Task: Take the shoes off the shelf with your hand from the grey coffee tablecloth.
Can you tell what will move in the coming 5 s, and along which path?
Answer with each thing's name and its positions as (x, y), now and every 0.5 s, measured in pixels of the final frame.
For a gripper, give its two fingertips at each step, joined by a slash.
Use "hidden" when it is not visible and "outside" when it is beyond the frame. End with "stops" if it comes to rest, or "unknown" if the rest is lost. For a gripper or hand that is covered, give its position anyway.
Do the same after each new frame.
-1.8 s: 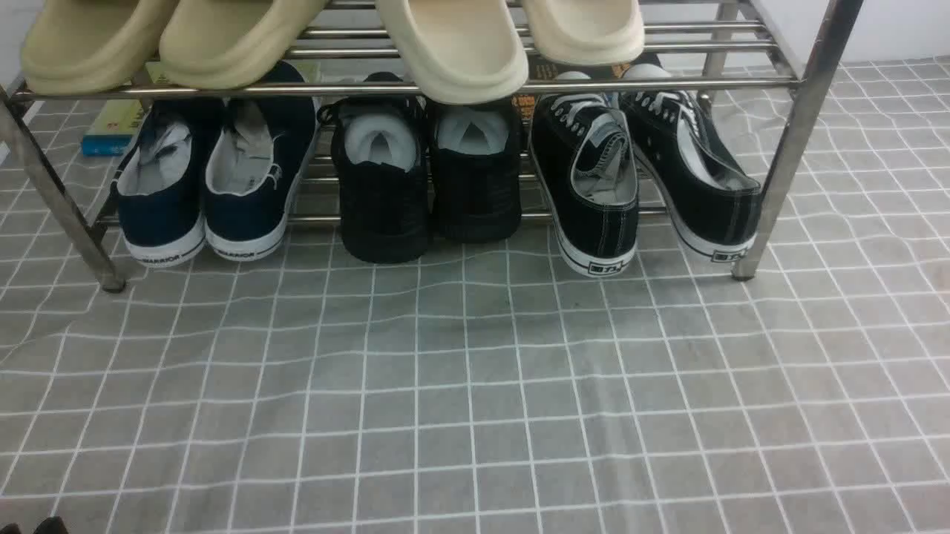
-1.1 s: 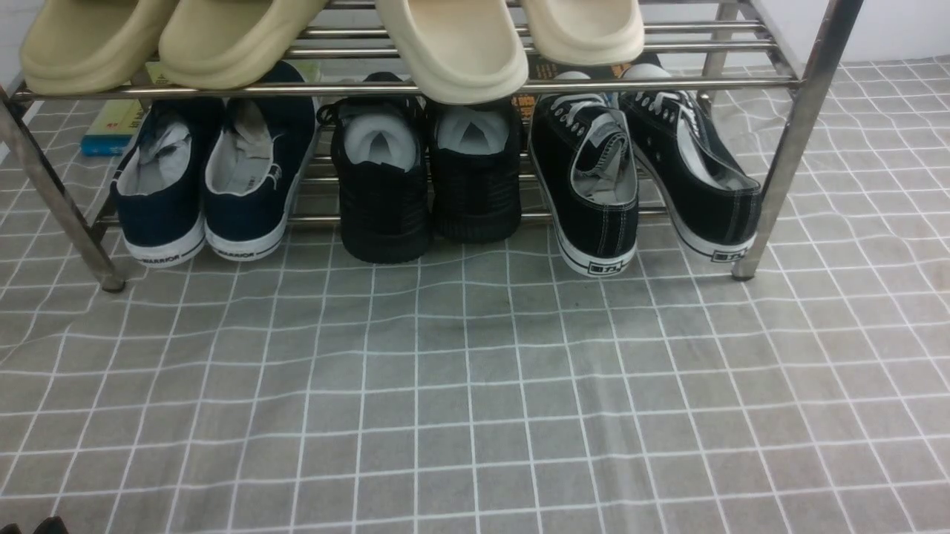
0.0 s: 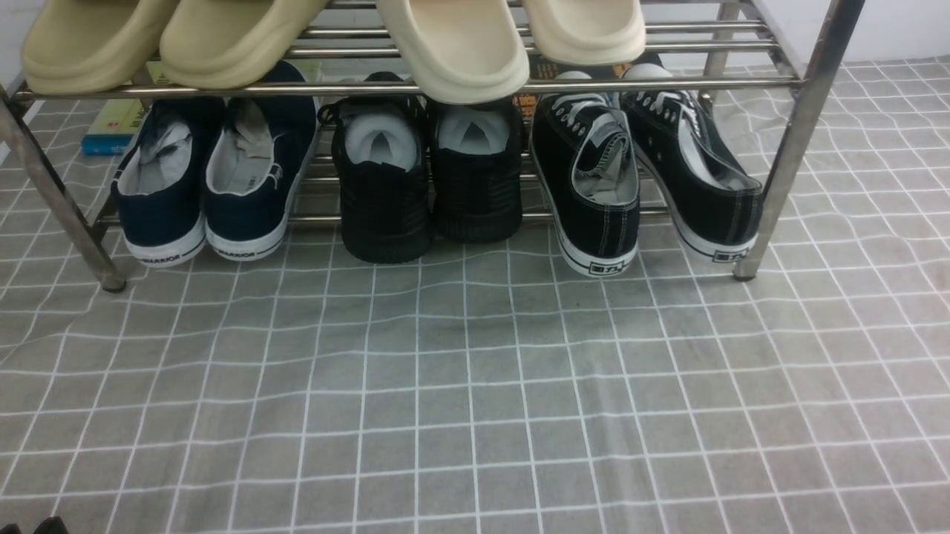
black canvas sneaker with white laces: (585, 175) (585, 175) (585, 175) (585, 175) (590, 176) (615, 178) (639, 180) (630, 236) (612, 305) (595, 355) (589, 365)
robot's right gripper: outside outside (720, 347)/(741, 343) (587, 223)/(621, 204) (558, 229)/(589, 207) (595, 234)/(597, 232) (632, 232)/(634, 230) (686, 315)/(689, 313) (590, 419)/(593, 416) (563, 416)/(568, 413) (568, 349)/(619, 323)

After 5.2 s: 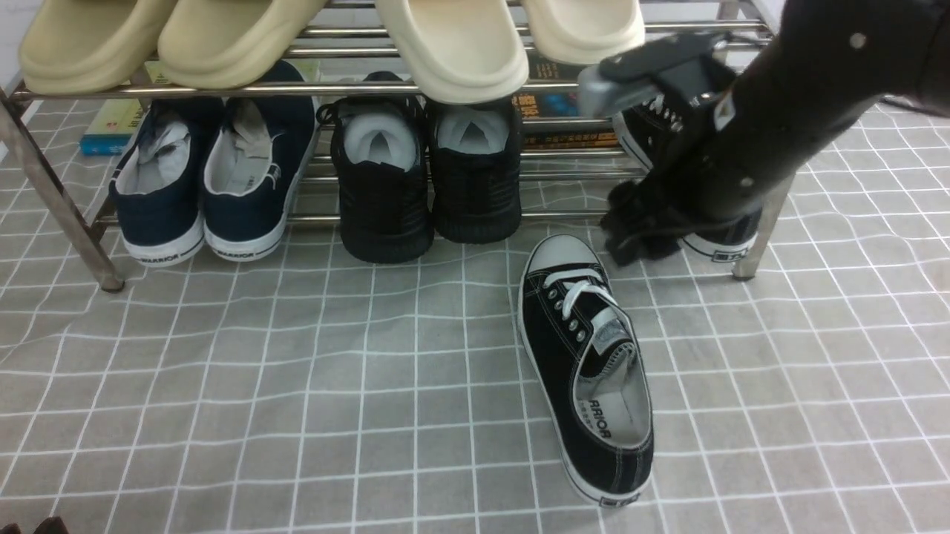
black canvas sneaker with white laces: (690, 165) (690, 165) (690, 165) (690, 165) (727, 211) (783, 349) (769, 370) (728, 357) (737, 325) (714, 325) (709, 340)
robot's right gripper: (615, 254)/(668, 229) (652, 212)/(690, 192) (672, 174)/(713, 158) (662, 216)/(700, 199) (736, 235)/(739, 234) (787, 373)/(790, 372) (744, 374)/(748, 373) (725, 384)/(729, 382) (730, 346)/(734, 344) (698, 349)/(713, 341) (788, 301)/(807, 291)

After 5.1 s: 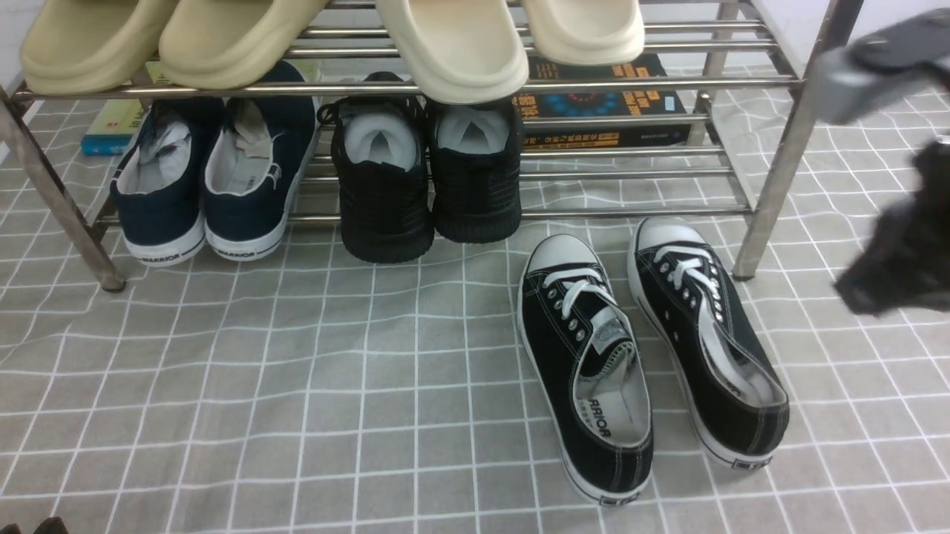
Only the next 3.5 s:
robot's right gripper: (851, 298)/(854, 296) (892, 327)/(893, 327) (877, 405)/(878, 404) (922, 427)/(924, 425) outside outside outside outside

